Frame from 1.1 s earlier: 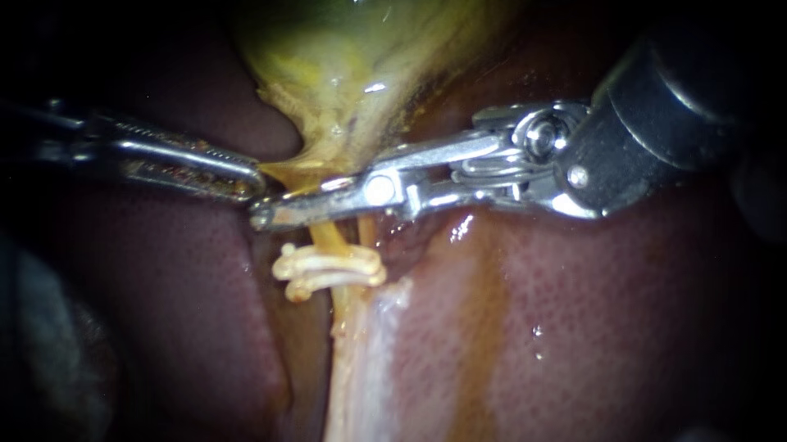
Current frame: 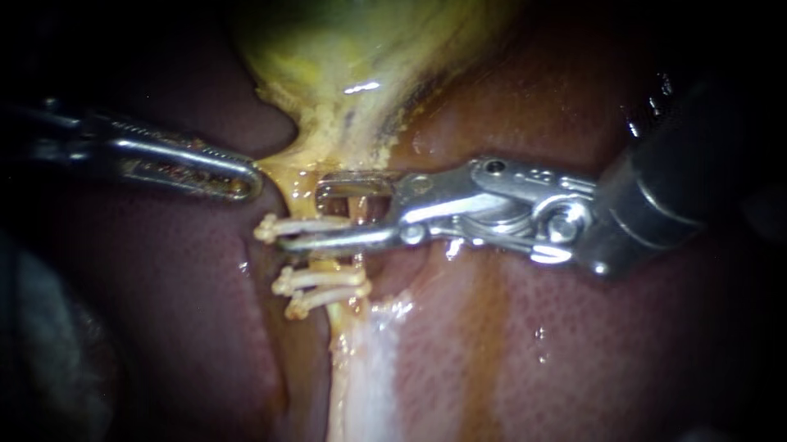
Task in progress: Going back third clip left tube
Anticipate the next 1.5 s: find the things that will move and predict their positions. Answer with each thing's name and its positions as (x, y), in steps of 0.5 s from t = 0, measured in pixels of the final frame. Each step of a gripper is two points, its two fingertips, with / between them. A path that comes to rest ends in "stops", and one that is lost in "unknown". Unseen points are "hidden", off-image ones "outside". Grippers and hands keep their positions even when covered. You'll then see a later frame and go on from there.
white surgical clip: (303, 226) (299, 233) (303, 236) (326, 246)
left gripper: (261, 177)/(257, 193) (258, 178)/(255, 194) (263, 180)/(259, 195) (301, 185)/(298, 200)
right gripper: (320, 190)/(280, 244) (409, 195)/(411, 279) (483, 209)/(491, 296) (487, 214)/(498, 300)

